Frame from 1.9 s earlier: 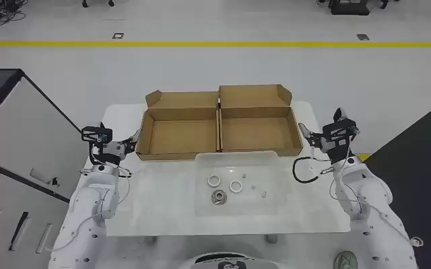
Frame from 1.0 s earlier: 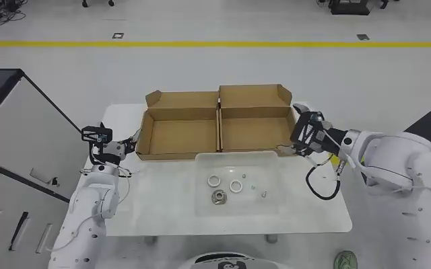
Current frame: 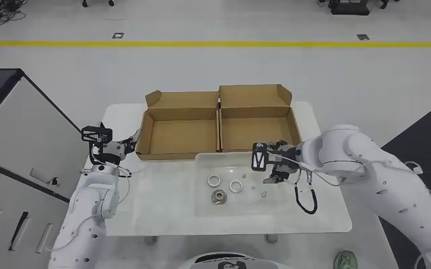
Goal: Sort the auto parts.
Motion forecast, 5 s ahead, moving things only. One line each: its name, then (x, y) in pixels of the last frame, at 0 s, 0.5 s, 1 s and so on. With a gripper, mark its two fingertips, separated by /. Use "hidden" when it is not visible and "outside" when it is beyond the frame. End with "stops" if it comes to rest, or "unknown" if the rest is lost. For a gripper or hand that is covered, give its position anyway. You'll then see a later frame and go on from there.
small silver bolt: (264, 194) (264, 194) (264, 194) (264, 194) (264, 194) (264, 194) (264, 194) (264, 194) (264, 195) (264, 195) (259, 186)
robot's right gripper: (265, 185)/(268, 142) (275, 198)/(271, 156) (275, 201)/(268, 159) (275, 201)/(268, 159) (272, 201)/(265, 159) (269, 200)/(262, 163) (265, 196)/(262, 176) (266, 198)/(264, 180) (266, 200)/(264, 184) (265, 193)/(265, 193) (260, 182)/(260, 182)

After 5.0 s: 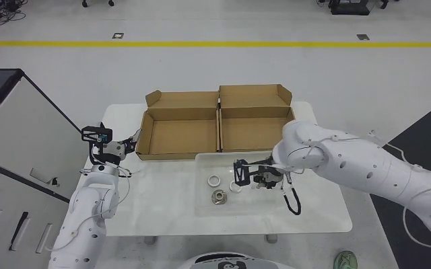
small silver bolt: (259, 186) (257, 175) (257, 172) (254, 150) (262, 127) (270, 104) (277, 86) (277, 86) (339, 62) (306, 77) (296, 82)
robot's right gripper: (260, 182)/(260, 182) (259, 169)/(259, 169) (260, 170)/(260, 170) (250, 144)/(250, 144) (249, 100)/(248, 99) (272, 88)/(271, 88) (272, 88)/(271, 88) (272, 88)/(271, 88) (322, 70)/(320, 70) (298, 82)/(297, 81) (313, 87)/(312, 87)

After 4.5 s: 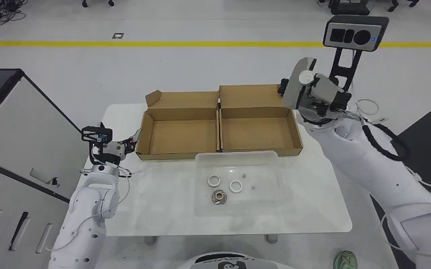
small silver bolt: (306, 77) (296, 82) (286, 87) (290, 90) (302, 85) (314, 79) (285, 73) (253, 72) (251, 82) (259, 99) (265, 112)
robot's right gripper: (298, 82)/(297, 81) (313, 87)/(312, 87) (323, 82)/(322, 82) (284, 94)/(283, 93) (322, 86)/(320, 85) (322, 86)/(320, 85) (272, 74)/(272, 74) (254, 74)/(254, 74) (254, 77)/(254, 76) (261, 99)/(261, 99) (270, 117)/(271, 116)

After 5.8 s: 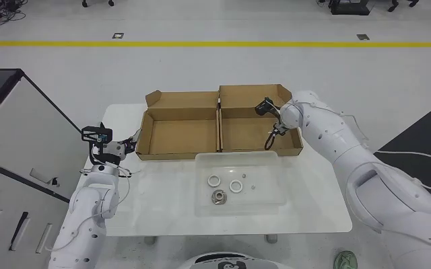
robot's right gripper: (278, 132)/(278, 132) (277, 138)/(280, 135) (266, 133)/(285, 118) (257, 127)/(280, 101) (254, 163)/(272, 128) (255, 174)/(270, 138) (251, 191)/(263, 153) (253, 193)/(262, 167) (256, 194)/(261, 178) (254, 194)/(258, 180) (253, 192)/(257, 181)

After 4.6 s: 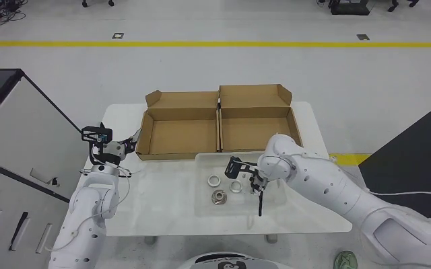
small silver nut: (253, 187) (252, 184) (250, 181) (251, 181) (251, 173) (260, 147) (285, 122) (305, 117) (356, 108) (353, 100) (340, 101)
robot's right gripper: (254, 193)/(258, 180) (253, 191)/(257, 181) (255, 182)/(255, 182) (254, 175)/(254, 174) (255, 179)/(255, 179) (261, 148)/(261, 148) (282, 122)/(281, 123) (301, 122)/(300, 123) (335, 121)/(334, 121) (362, 104)/(361, 104) (296, 115)/(295, 115)

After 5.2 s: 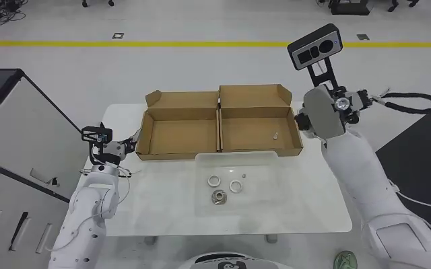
small silver nut: (342, 104) (355, 91) (298, 107) (320, 101) (303, 97) (276, 90) (271, 87) hidden hidden hidden hidden
robot's right gripper: (331, 111)/(330, 111) (338, 97)/(337, 98) (292, 113)/(291, 114) (311, 107)/(310, 107) (300, 102)/(299, 102) (274, 91)/(274, 91) (274, 85)/(274, 85) (270, 99)/(270, 99) (264, 116)/(264, 116) (264, 129)/(264, 129) (264, 136)/(265, 136)

